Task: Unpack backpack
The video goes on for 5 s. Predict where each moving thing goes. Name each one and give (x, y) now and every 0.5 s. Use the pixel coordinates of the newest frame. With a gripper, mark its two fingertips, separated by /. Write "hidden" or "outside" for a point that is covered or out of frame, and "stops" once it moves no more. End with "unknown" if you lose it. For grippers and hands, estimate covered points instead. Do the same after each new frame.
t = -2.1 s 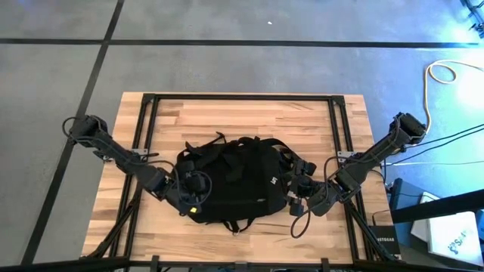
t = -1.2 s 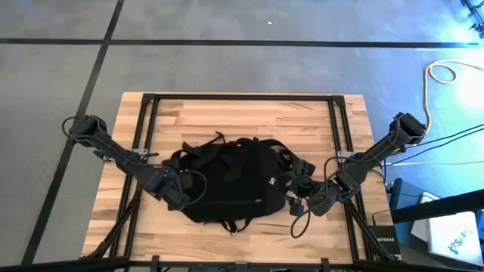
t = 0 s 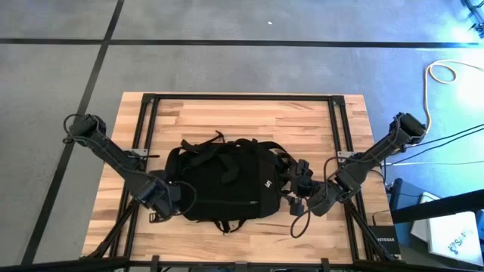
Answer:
robot's left gripper: (163, 198)/(163, 200) (208, 195)/(207, 202) (242, 194)/(239, 200) (252, 198)/(250, 204) (250, 198)/(247, 203) (253, 193)/(250, 200) (258, 186)/(255, 192) (253, 192)/(249, 197) (253, 192)/(247, 199) (253, 193)/(247, 201) (251, 200)/(247, 205)
robot's right gripper: (276, 192)/(279, 176) (277, 201)/(278, 186) (281, 214)/(281, 199) (281, 216)/(285, 203) (273, 204)/(277, 197) (272, 194)/(275, 188) (273, 192)/(273, 191) (266, 190)/(266, 189) stops

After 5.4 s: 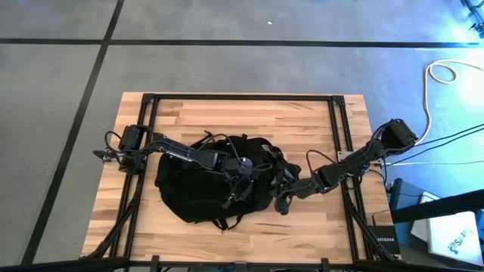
robot's left gripper: (250, 202)/(249, 203) (251, 200)/(250, 201) (250, 199)/(248, 201) (252, 193)/(247, 198) (247, 196)/(246, 197) (247, 197)/(247, 197) (244, 197)/(244, 197) (243, 196)/(243, 196) (245, 195)/(245, 195) (255, 191)/(251, 195) (258, 184)/(252, 189)
robot's right gripper: (263, 191)/(263, 191) (263, 191)/(263, 191) (263, 191)/(263, 191) (263, 191)/(263, 191) (263, 191)/(263, 191) (263, 191)/(264, 191) (265, 187)/(265, 187) (269, 184)/(269, 184) (276, 177)/(276, 177) stops

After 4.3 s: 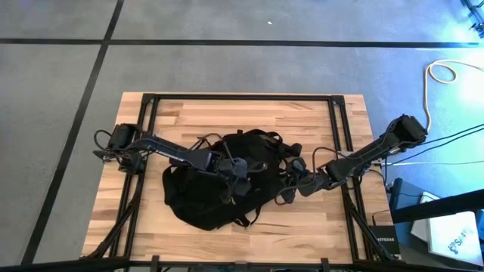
black backpack: (226, 178) (226, 178) (226, 178) (226, 178) (226, 178) (226, 178) (226, 178) (226, 178) (227, 178) (234, 176) (245, 172)
robot's right gripper: (276, 178)/(276, 178) (275, 179)/(275, 179) (274, 179)/(275, 179) (274, 179)/(274, 179) (273, 179)/(274, 179) (273, 179)/(274, 179) (273, 179)/(273, 179) (274, 178)/(274, 178) (277, 175)/(277, 175) (285, 168)/(285, 168) (296, 163)/(296, 163)

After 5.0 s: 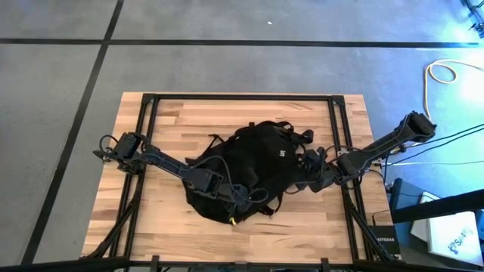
black backpack: (245, 172) (254, 168) (257, 166) (256, 166) (254, 167) (251, 168) (245, 169) stops
robot's left gripper: (254, 193)/(254, 193) (253, 193)/(253, 193) (248, 195)/(248, 195) (234, 202)/(234, 202) (235, 198)/(234, 198) (245, 187)/(240, 195) (247, 178)/(245, 185) (242, 174)/(241, 182) stops
robot's right gripper: (296, 163)/(296, 163) (305, 159)/(305, 159) (308, 158)/(308, 158) (306, 159)/(306, 159) (305, 159)/(305, 159) (299, 165)/(299, 165) (294, 168)/(294, 168) (293, 166)/(295, 163) (291, 169)/(298, 159) (284, 163)/(293, 151) (285, 162)/(295, 150)

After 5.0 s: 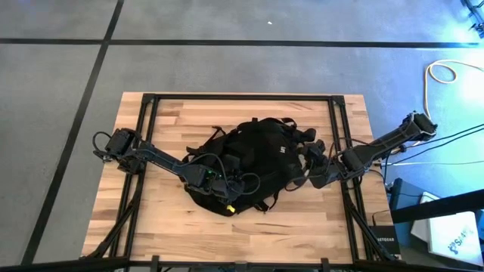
robot's left gripper: (243, 173)/(241, 180) (245, 173)/(243, 181) (245, 173)/(243, 181) (246, 173)/(245, 181) (250, 173)/(249, 182) (255, 178)/(254, 186) (256, 175)/(256, 183) (258, 174)/(258, 183) (260, 179)/(258, 187) (257, 166)/(257, 177) (253, 161)/(254, 170)
robot's right gripper: (285, 162)/(295, 150) (267, 179)/(272, 162) (258, 180)/(261, 164) (259, 191)/(259, 181) (260, 198)/(260, 189) stops

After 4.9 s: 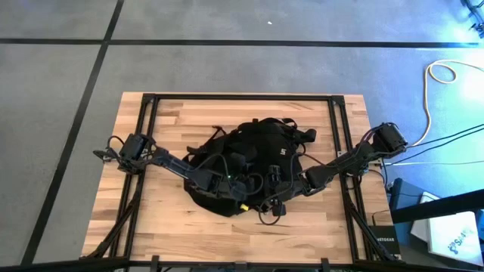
black backpack: (244, 166) (243, 166) (243, 165) (242, 165) (242, 165) (242, 165) (241, 164) (240, 161) (240, 161) (240, 161) (238, 157)
robot's left gripper: (254, 161)/(255, 171) (252, 161)/(253, 170) (251, 158)/(252, 167) (250, 158)/(252, 166) (251, 159)/(253, 168) (250, 157)/(252, 165) (251, 159)/(252, 164) (251, 160)/(252, 164) (250, 160)/(251, 164) (250, 165)/(251, 170) (241, 162)/(242, 167)
robot's right gripper: (260, 197)/(259, 188) (260, 197)/(259, 188) (260, 197)/(259, 188) (253, 196)/(252, 187) (255, 188)/(254, 178) (251, 184)/(251, 175) (248, 177)/(249, 168) (247, 172)/(249, 163) (250, 179)/(251, 170) (248, 174)/(249, 166) (245, 171)/(247, 162)

